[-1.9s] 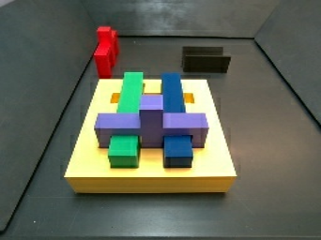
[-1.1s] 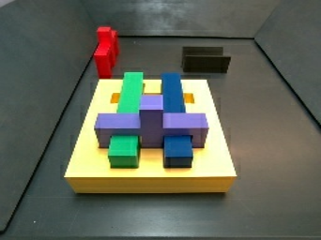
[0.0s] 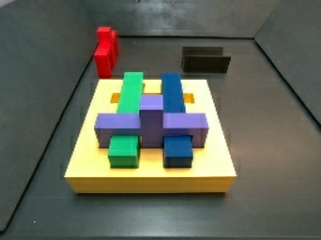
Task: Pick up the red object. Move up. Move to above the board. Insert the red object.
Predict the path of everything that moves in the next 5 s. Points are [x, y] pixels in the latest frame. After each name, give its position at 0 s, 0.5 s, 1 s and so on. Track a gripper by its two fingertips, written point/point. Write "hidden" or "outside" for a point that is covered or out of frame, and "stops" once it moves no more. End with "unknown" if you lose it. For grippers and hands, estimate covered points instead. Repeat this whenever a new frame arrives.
robot gripper: [138, 2]/[173, 5] [137, 2]/[167, 8] [132, 5]/[155, 14] [126, 9]/[142, 20] [124, 11]/[131, 23] [119, 16]/[117, 29] [111, 23]/[104, 36] [108, 27]/[100, 41] [107, 30]/[99, 44] [105, 31]/[100, 40] [105, 32]/[101, 40]

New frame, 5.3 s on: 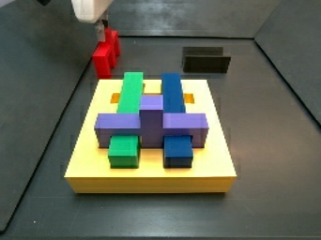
red three-pronged block: [106, 52] [106, 48] [96, 21] [96, 1] [127, 0] [157, 0] [156, 0] [154, 0] [152, 2] [155, 18] [156, 48]
robot gripper: [105, 33]/[101, 41] [104, 29]/[101, 36] outside outside outside outside outside outside outside outside [143, 32]/[169, 33]

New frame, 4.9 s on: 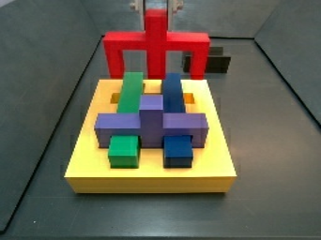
red three-pronged block: [156, 46] [154, 59] [153, 60] [152, 60] [153, 60] [155, 59] [155, 59] [154, 59] [154, 59] [154, 57] [153, 56]
robot gripper: [143, 29]/[170, 30] [142, 44]/[168, 45] [141, 45]/[167, 46] [139, 45]/[165, 46] [140, 45]/[166, 45] [143, 45]/[168, 45] [143, 45]/[169, 45] [142, 45]/[167, 45] [142, 45]/[167, 45] [141, 43]/[166, 42] [140, 42]/[165, 41]

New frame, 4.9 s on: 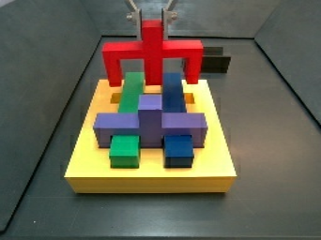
red three-pronged block: [153, 54] [152, 62] [152, 70] [151, 74] [151, 76] [152, 75] [151, 75] [150, 76] [152, 76] stops
robot gripper: [140, 40]/[166, 40] [140, 48]/[165, 48] [140, 56]/[164, 55] [139, 61]/[163, 60] [139, 62]/[163, 62] [140, 62]/[164, 61] [140, 62]/[164, 61] [137, 64]/[161, 64] [140, 64]/[164, 63] stops

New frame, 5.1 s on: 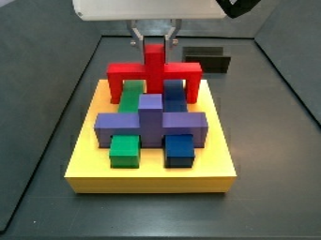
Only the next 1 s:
red three-pronged block: [154, 75] [153, 80] [152, 86]
robot gripper: [142, 64]/[167, 63] [141, 70]/[165, 69] [140, 75]/[163, 75]

